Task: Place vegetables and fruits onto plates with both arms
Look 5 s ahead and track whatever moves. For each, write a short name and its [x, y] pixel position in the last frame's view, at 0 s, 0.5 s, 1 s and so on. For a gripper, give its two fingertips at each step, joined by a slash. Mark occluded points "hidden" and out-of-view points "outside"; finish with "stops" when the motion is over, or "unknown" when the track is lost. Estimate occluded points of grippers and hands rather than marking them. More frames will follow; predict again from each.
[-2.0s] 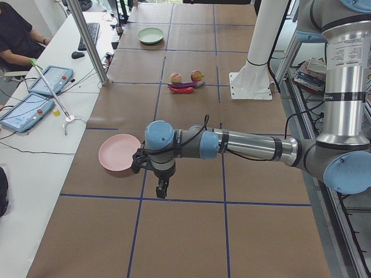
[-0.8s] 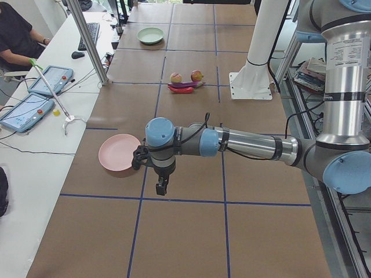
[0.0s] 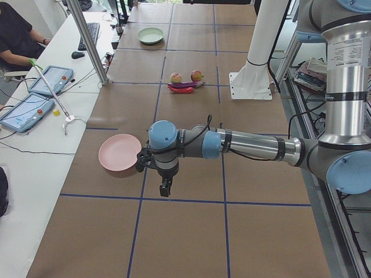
red pomegranate: [197, 76] [197, 76] [197, 76] [197, 76] [197, 76] [197, 76] [197, 76] [197, 76] [197, 76] [195, 72] [188, 58]
robot's right gripper: [191, 5]/[191, 1] [191, 6]/[191, 2] [189, 11]/[188, 7] [185, 25]/[185, 21] [187, 42]/[188, 38] [191, 63]/[193, 56] [191, 75]/[192, 67] [194, 80]/[194, 71] [196, 81]/[196, 72] [196, 81]/[196, 74] [189, 64]/[190, 58]

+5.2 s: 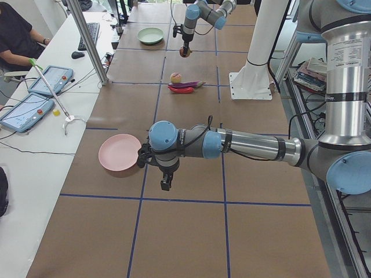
red pomegranate: [185, 52] [173, 44] [161, 36] [150, 30] [149, 32] stops
purple eggplant: [185, 85] [185, 85] [185, 85] [185, 85] [185, 85] [185, 85] [185, 85] [185, 85] [184, 85] [181, 84] [165, 94]
robot's left gripper: [169, 185]/[174, 165] [168, 165]/[173, 147] [170, 133]/[172, 117] [177, 109]/[178, 95] [189, 97]/[189, 85] [195, 89]/[195, 78] [198, 87]/[196, 77] [195, 87]/[192, 79] [190, 87]/[188, 82] [187, 85]/[185, 82] [169, 87]/[168, 83]
robot's right gripper: [181, 54]/[181, 47] [158, 37]/[159, 30] [149, 34]/[150, 27] [150, 34]/[151, 27] [149, 34]/[150, 26] [150, 35]/[150, 28] [150, 35]/[151, 28] [151, 35]/[152, 28] [152, 34]/[153, 27] [153, 34]/[153, 27] [158, 40]/[161, 35]

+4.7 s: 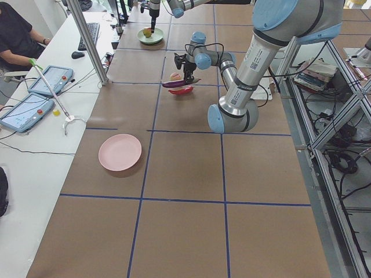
yellow-pink peach: [176, 78] hidden hidden hidden hidden [176, 78] [176, 78] [176, 78] [168, 62] [160, 45] [153, 31]
purple eggplant: [180, 83] [157, 99] [135, 114] [129, 128] [123, 141] [118, 152] stops
robot's left gripper: [184, 84]/[183, 80] [160, 92]/[160, 89] [136, 123]/[136, 120] [124, 146]/[125, 143] [120, 153]/[123, 143] [119, 153]/[123, 141] [119, 151]/[122, 139] [119, 150]/[122, 138] [120, 143]/[123, 131] [136, 125]/[137, 112] [152, 107]/[150, 95]
robot's right gripper: [153, 34]/[154, 28] [163, 45]/[167, 40] [176, 57]/[181, 53] [182, 66]/[187, 61] [180, 74]/[185, 69] [176, 79]/[182, 73] [172, 80]/[179, 75] [172, 82]/[178, 78] [166, 66]/[171, 62] [157, 46]/[160, 42] [152, 34]/[154, 29]

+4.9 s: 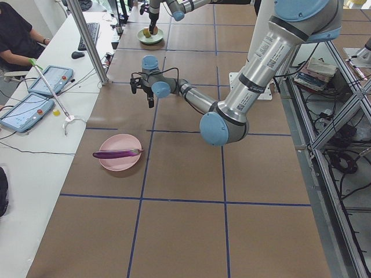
red chili pepper: hidden hidden [181, 90] [181, 90] [172, 95] [143, 108] [117, 121] [117, 129] [117, 137] [117, 145] hidden
robot's left gripper: [151, 108]/[149, 96] [166, 97]/[162, 87] [186, 93]/[182, 83] [193, 94]/[189, 86] [188, 90]/[187, 87] [160, 97]/[159, 94] [130, 127]/[130, 125] [122, 143]/[123, 140] [118, 143]/[122, 131] [108, 153]/[117, 139] [105, 171]/[115, 154]
robot's right gripper: [152, 35]/[154, 29] [152, 34]/[154, 28] [151, 36]/[153, 29] [148, 31]/[151, 25] [148, 30]/[151, 24] [152, 28]/[154, 23] [159, 22]/[160, 18] [162, 20]/[163, 16] [163, 19]/[164, 15] [164, 11]/[165, 7] [170, 2]/outside

